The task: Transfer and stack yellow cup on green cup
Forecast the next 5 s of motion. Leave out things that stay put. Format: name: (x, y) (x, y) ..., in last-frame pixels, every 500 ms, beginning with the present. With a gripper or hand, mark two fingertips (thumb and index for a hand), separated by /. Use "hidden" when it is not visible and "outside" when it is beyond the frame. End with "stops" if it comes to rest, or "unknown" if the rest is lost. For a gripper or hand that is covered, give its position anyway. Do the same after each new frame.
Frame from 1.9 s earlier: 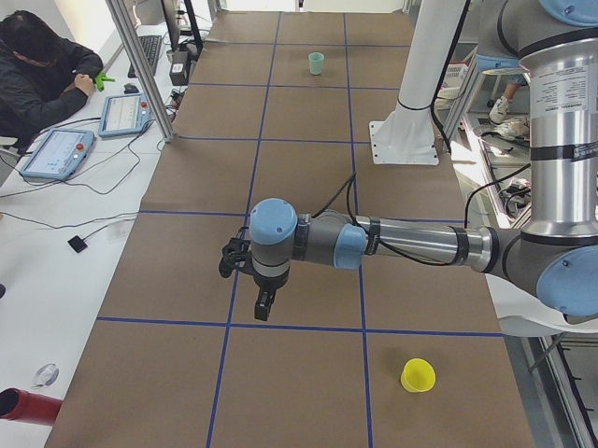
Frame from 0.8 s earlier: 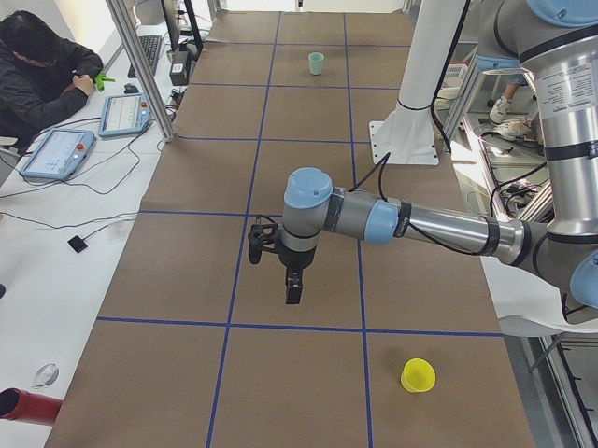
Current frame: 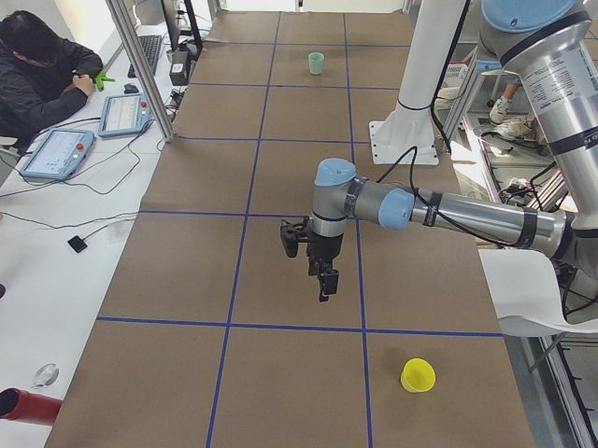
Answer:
robot's left gripper: (346, 319)/(330, 297) (374, 325)/(349, 311) (400, 325)/(369, 320) (410, 330)/(376, 330) (417, 333)/(383, 334) (417, 335)/(385, 338) (420, 355)/(387, 357) (426, 367)/(393, 369) (434, 376)/(401, 378) (437, 383)/(405, 384) (435, 394)/(410, 395)

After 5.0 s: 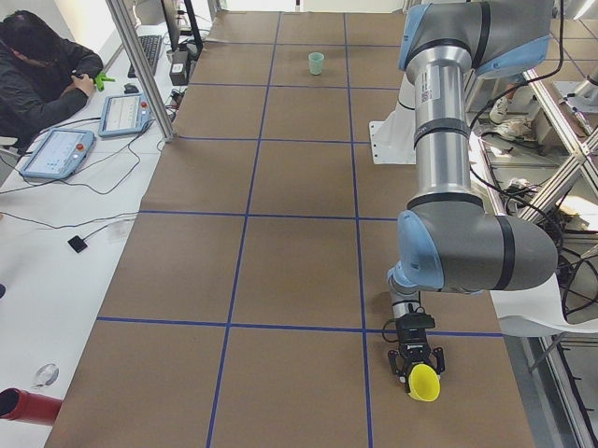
yellow cup: (423, 383) (431, 398) (435, 399) (432, 369) (423, 335) (406, 295) (383, 259) (346, 231) (309, 203) (271, 175) (269, 158)
human hand on the left: (88, 77)/(94, 86) (88, 77)/(94, 86) (88, 77)/(94, 86) (88, 77)/(94, 86) (88, 77)/(95, 85) (88, 77)/(95, 84) (90, 75)/(98, 78) (85, 73)/(92, 77) (80, 72)/(86, 76) (74, 70)/(79, 75) (64, 82)/(70, 87)
robot's left gripper: (435, 393)/(410, 394) (445, 419)/(416, 420) (454, 416)/(422, 417) (452, 382)/(421, 384) (443, 341)/(415, 344) (426, 303)/(402, 306) (396, 265)/(373, 268) (355, 242)/(335, 242) (311, 219)/(294, 215) (275, 190)/(264, 180) (257, 169)/(256, 155)
robot's right gripper: (298, 9)/(298, 3) (298, 9)/(298, 3) (299, 9)/(299, 3) (299, 10)/(299, 4) (299, 10)/(299, 4) (299, 10)/(299, 4) (299, 11)/(299, 5) (298, 10)/(299, 5) (298, 10)/(298, 4) (292, 8)/(292, 2) (287, 10)/(286, 4)

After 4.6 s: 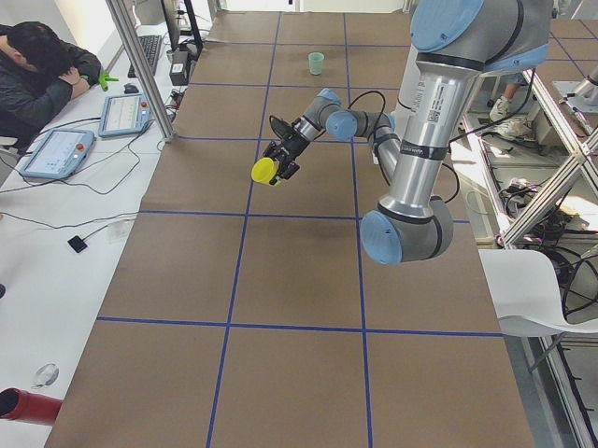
yellow cup: (265, 171) (269, 156) (273, 141) (277, 126) (286, 118) (293, 111) (297, 105) (302, 98) (302, 91) stops
human hand on the left: (73, 70)/(79, 75) (63, 84)/(69, 89) (53, 99)/(59, 103) (43, 113)/(49, 117) stops
human hand on the right: (77, 87)/(72, 96) (72, 90)/(68, 99) (67, 93)/(63, 101) (63, 96)/(59, 103) stops
robot's left gripper: (271, 185)/(261, 174) (257, 167)/(257, 154) (265, 152)/(271, 140) (275, 137)/(284, 125) (283, 130)/(293, 118) (291, 122)/(302, 111) (295, 116)/(306, 106) (301, 107)/(313, 97) (301, 97)/(313, 87) stops
robot's right gripper: (291, 8)/(291, 2) (286, 10)/(285, 5) (283, 10)/(282, 5) (280, 16)/(279, 11) (273, 40)/(272, 36) (279, 59)/(277, 56) (290, 74)/(286, 72) (290, 82)/(288, 79) (292, 85)/(290, 83) (297, 86)/(295, 84) (300, 89)/(299, 87)

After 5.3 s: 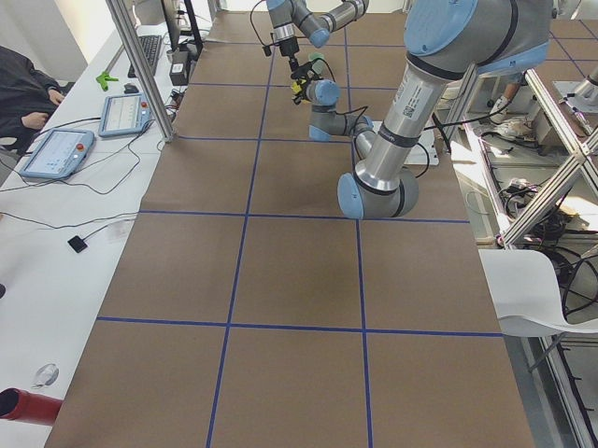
robot's right gripper: (301, 89)/(300, 88) (302, 90)/(301, 89) (302, 90)/(301, 88) (302, 89)/(301, 88) (302, 89)/(302, 88) (302, 89)/(302, 88) (302, 88)/(302, 88) (302, 88)/(302, 87) (302, 87)/(302, 87) (301, 86)/(301, 86) (286, 73)/(286, 73)

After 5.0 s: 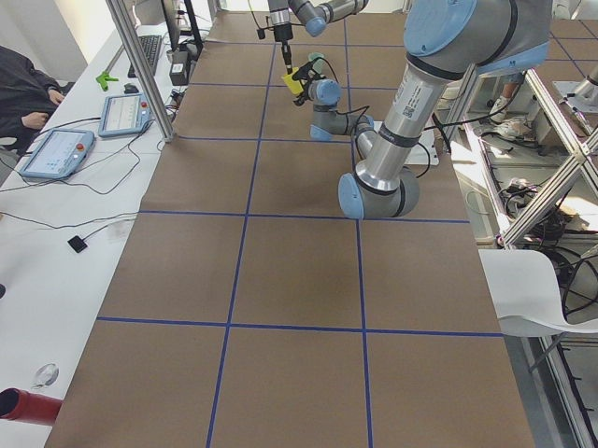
yellow cup: (293, 81) (293, 67) (293, 54) (294, 43) (301, 44) (308, 45) (311, 46) (313, 47) (313, 48) stops
robot's left gripper: (298, 98)/(314, 84) (284, 108)/(299, 94) (253, 126)/(267, 112) (224, 149)/(239, 134) (205, 171)/(223, 157) (203, 175)/(221, 162) stops
robot's right gripper: (286, 74)/(286, 73) (275, 56)/(275, 56) (281, 44)/(281, 44) (294, 38)/(294, 37) (305, 36)/(305, 36) (308, 40)/(308, 39) (309, 42)/(309, 42) (311, 43)/(311, 43) (310, 44)/(310, 44) stops

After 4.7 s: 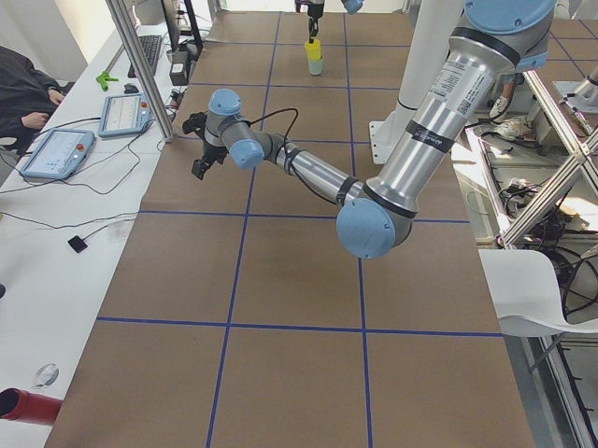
robot's left gripper: (201, 178)/(220, 164) (200, 179)/(219, 165) (189, 191)/(208, 175) (168, 246)/(193, 226) (189, 326)/(215, 301) (197, 362)/(222, 335) (208, 350)/(230, 322) (243, 309)/(259, 279) (263, 306)/(277, 275) (264, 308)/(278, 277) (271, 322)/(283, 290)
robot's right gripper: (311, 46)/(311, 46) (313, 50)/(311, 46) (316, 49)/(313, 42) (314, 43)/(312, 37) (306, 33)/(307, 27) (305, 28)/(306, 22) (308, 23)/(307, 16) (308, 17)/(308, 10) (305, 7)/outside stops

